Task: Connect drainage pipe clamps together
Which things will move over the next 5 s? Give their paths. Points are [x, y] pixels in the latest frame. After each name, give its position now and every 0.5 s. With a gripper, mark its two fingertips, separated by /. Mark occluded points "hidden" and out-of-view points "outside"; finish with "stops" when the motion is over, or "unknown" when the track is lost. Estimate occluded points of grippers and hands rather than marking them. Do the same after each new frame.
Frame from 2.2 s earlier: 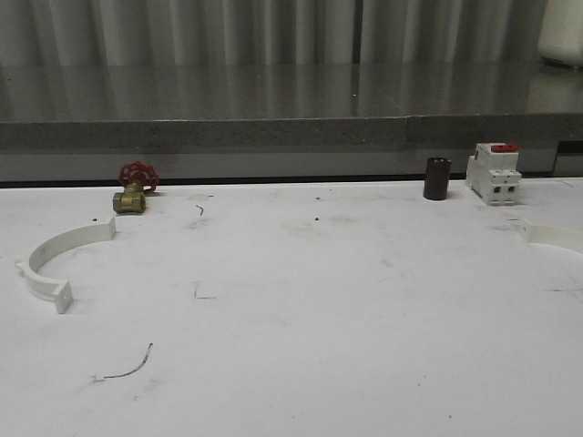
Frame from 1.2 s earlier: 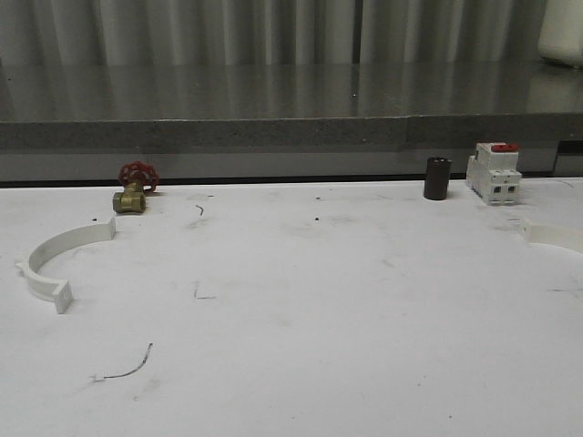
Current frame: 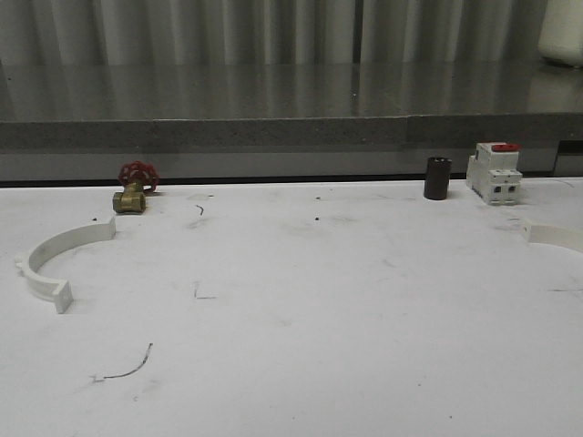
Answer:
white half-ring pipe clamp: [61, 263] [61, 263] [61, 263] [61, 263] [61, 263] [69, 263] [111, 237] [221, 207] [301, 242] [315, 265] [319, 268]
robot's left gripper: outside outside outside outside/[33, 236] [16, 259]/[61, 264] [31, 261]/[48, 263] [49, 244]/[62, 245] [192, 188]/[206, 189] [272, 246]/[287, 246] [274, 262]/[290, 262] [275, 265]/[302, 264]

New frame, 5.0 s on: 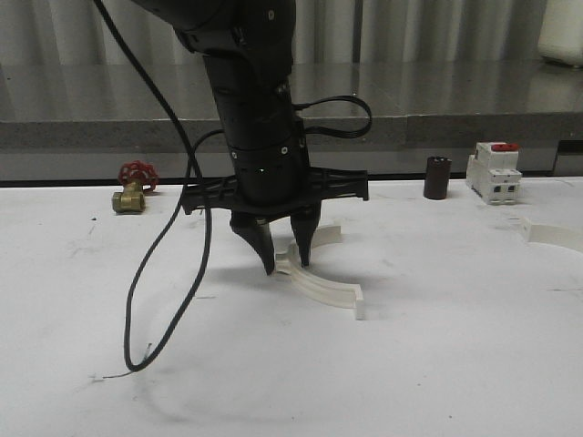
white half-ring pipe clamp: [576, 258] [576, 258] [576, 258] [576, 258] [576, 258] [576, 258] [576, 258] [576, 258] [575, 258] [557, 248] [486, 230]
robot's left gripper: [275, 265]/[302, 264] [224, 86]/[251, 90] outside outside stops
robot's right gripper: outside outside outside outside outside outside outside outside outside outside [507, 231]/[532, 233]

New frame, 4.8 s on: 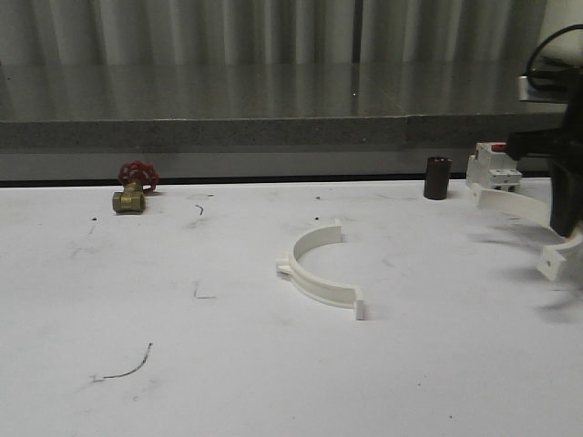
white half-ring pipe clamp: [536, 230] [422, 229] [406, 239] [396, 254] [390, 257] [387, 265] [385, 264] [384, 264] [381, 265] stops
robot's right gripper: [563, 235]/outside [443, 232]/[468, 235] [426, 240]/[450, 243] [413, 254]/[437, 256] [411, 251]/[434, 253] [409, 266]/[432, 268] [405, 263]/[428, 266] [403, 265]/[426, 267] [400, 265]/[423, 268] [393, 263]/[426, 267] [429, 105]/[463, 108]

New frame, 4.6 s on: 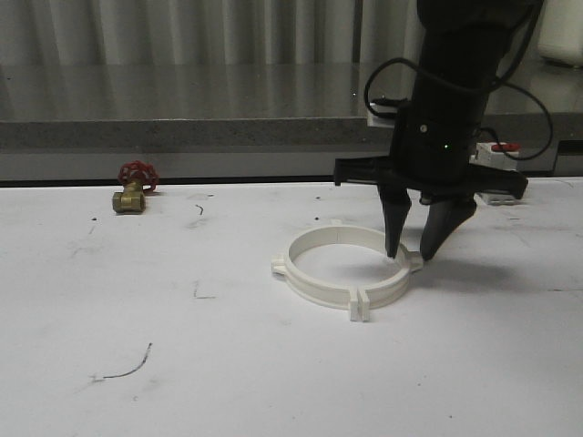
robot's right gripper: [391, 248]/[424, 251] [468, 80]/[502, 81] outside outside outside outside outside outside outside outside outside

